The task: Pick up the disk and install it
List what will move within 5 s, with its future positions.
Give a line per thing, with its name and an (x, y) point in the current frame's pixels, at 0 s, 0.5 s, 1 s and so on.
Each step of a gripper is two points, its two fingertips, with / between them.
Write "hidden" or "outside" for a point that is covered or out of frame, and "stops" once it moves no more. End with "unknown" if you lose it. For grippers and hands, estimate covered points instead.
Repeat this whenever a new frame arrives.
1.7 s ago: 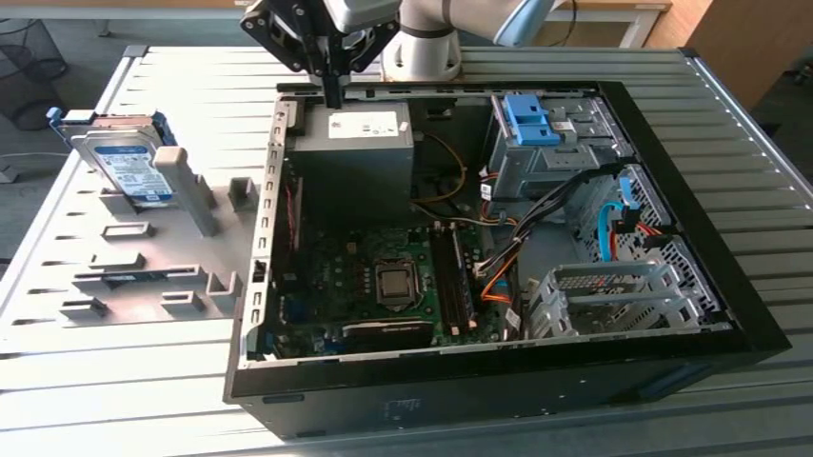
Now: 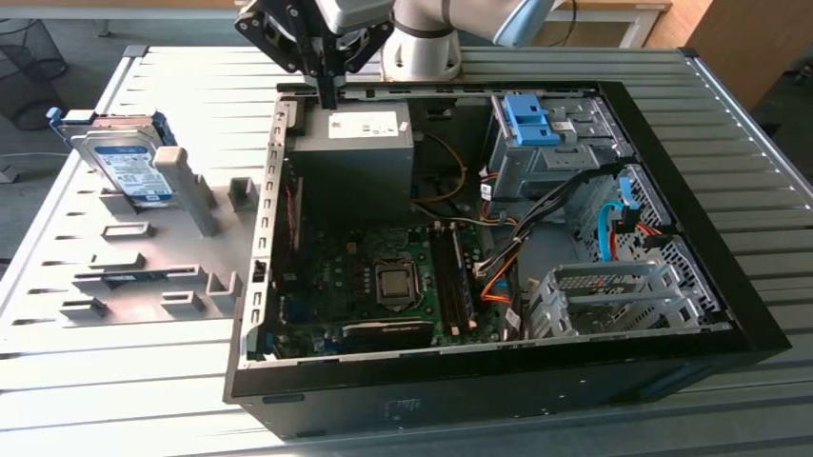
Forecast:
gripper: (332, 103)/(332, 103) (331, 104)/(331, 104) (330, 104)/(330, 104) (328, 104)/(328, 104) (326, 105)/(325, 105) (323, 105)/(323, 105) (320, 105)/(320, 105) (318, 105)/(318, 105) stops

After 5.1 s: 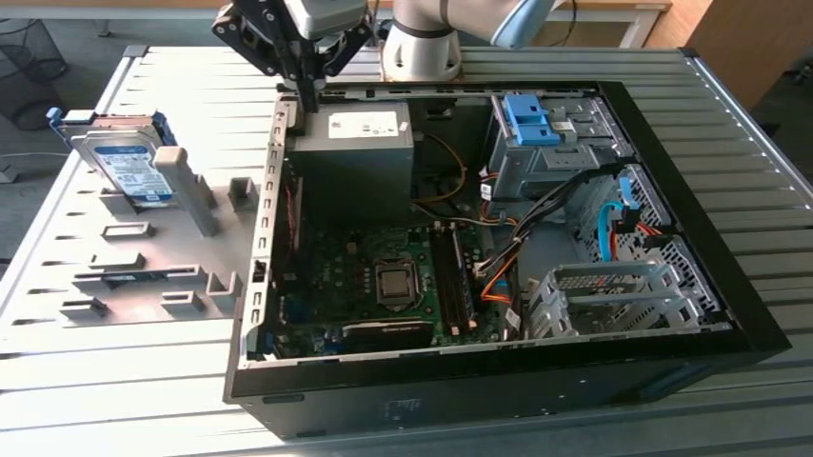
gripper: (314, 106)/(313, 106) (313, 107)/(312, 107) (312, 107)/(311, 107) (310, 107)/(309, 107) (308, 108)/(308, 108) (307, 108)/(306, 108) (305, 108)/(304, 108) (302, 109)/(302, 109) stops

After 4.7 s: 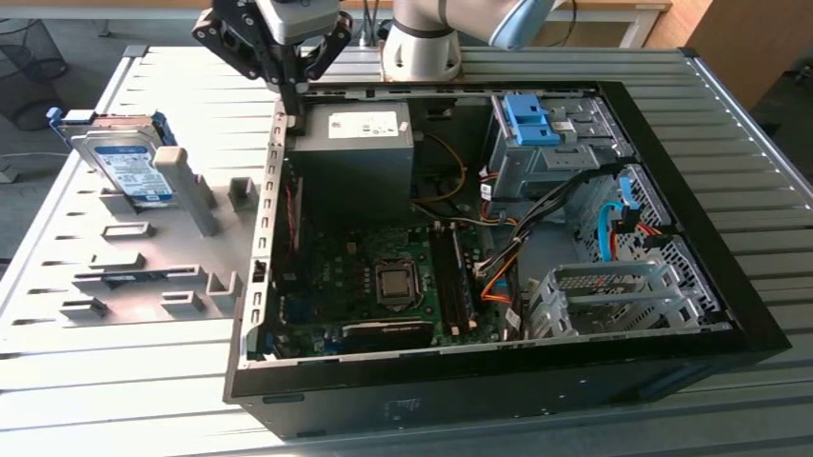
gripper: (298, 110)/(297, 110) (295, 110)/(294, 110) (292, 110)/(292, 110) (288, 111)/(287, 111) (280, 110)/(279, 110) (268, 107)/(267, 107) (256, 106)/(255, 106) (243, 106)/(243, 106) (234, 105)/(233, 105) (225, 103)/(225, 103) (218, 103)/(218, 103)

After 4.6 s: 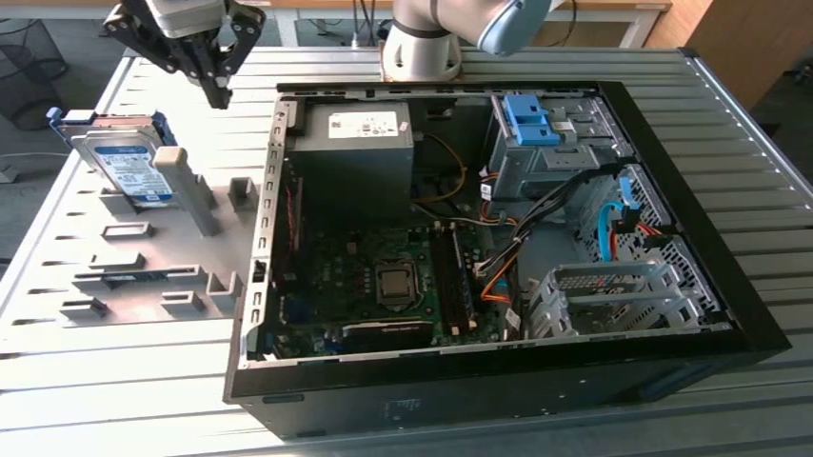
gripper: (223, 103)/(223, 103) (217, 103)/(217, 103) (217, 103)/(216, 103) (215, 103)/(215, 103) (214, 103)/(213, 103) (213, 104)/(212, 104) (211, 104)/(211, 104) (205, 104)/(204, 104) (188, 104)/(187, 104) (170, 102)/(170, 102) (157, 99)/(157, 99)

